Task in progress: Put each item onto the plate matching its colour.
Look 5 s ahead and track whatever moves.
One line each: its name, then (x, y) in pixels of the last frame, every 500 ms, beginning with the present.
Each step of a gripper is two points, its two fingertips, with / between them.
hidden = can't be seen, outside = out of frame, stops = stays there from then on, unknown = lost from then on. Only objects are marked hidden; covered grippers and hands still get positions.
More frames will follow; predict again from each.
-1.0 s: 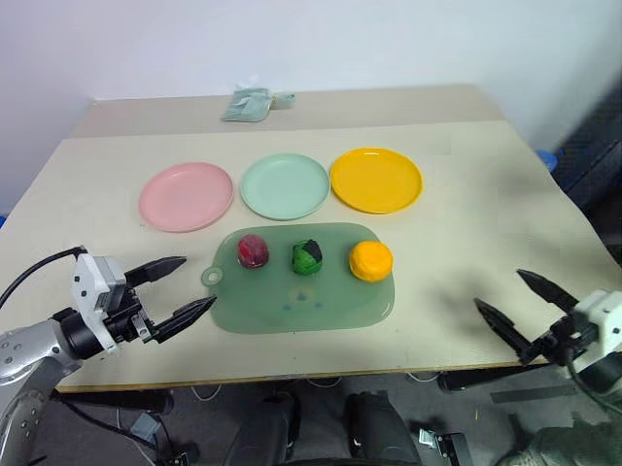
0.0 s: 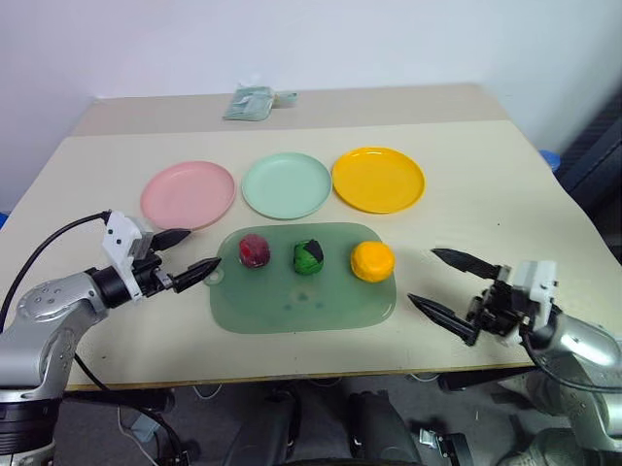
dark red round fruit: (254, 250) (256, 249) (259, 242) (204, 180) (198, 170) (227, 171) (221, 173) (220, 172) (220, 172) (208, 175) (212, 175)
green toy cabbage: (308, 257) (310, 257) (310, 257) (309, 257) (307, 256) (318, 256) (317, 255) (307, 200) (305, 188) (294, 190) (296, 190)
left gripper: (191, 231)/(222, 258) (231, 230)/(259, 256) (247, 230)/(273, 248) (188, 180)/(219, 182) (163, 184)/(201, 187) (266, 230)/(286, 265) (312, 236)/(324, 273) (300, 184)/(318, 204) (294, 176)/(324, 185) (274, 197)/(300, 221) (231, 252)/(241, 299)
right gripper: (431, 249)/(407, 294) (393, 217)/(376, 265) (397, 210)/(376, 260) (382, 198)/(359, 247) (360, 189)/(337, 237) (396, 242)/(371, 285) (439, 267)/(406, 311) (436, 243)/(400, 285) (427, 224)/(391, 263) (412, 226)/(377, 260) (387, 239)/(361, 269)

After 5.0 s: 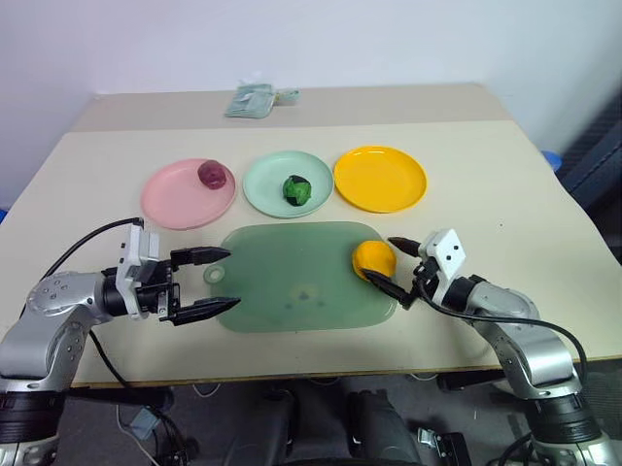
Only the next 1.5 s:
yellow-orange round fruit: (374, 261) (365, 264) (374, 147) (365, 183)
left gripper: (231, 252)/(241, 299) (234, 253)/(251, 299) (221, 236)/(252, 270) (204, 237)/(242, 267)
right gripper: (387, 239)/(361, 269) (375, 248)/(355, 274) (388, 136)/(359, 153) (376, 172)/(346, 188)

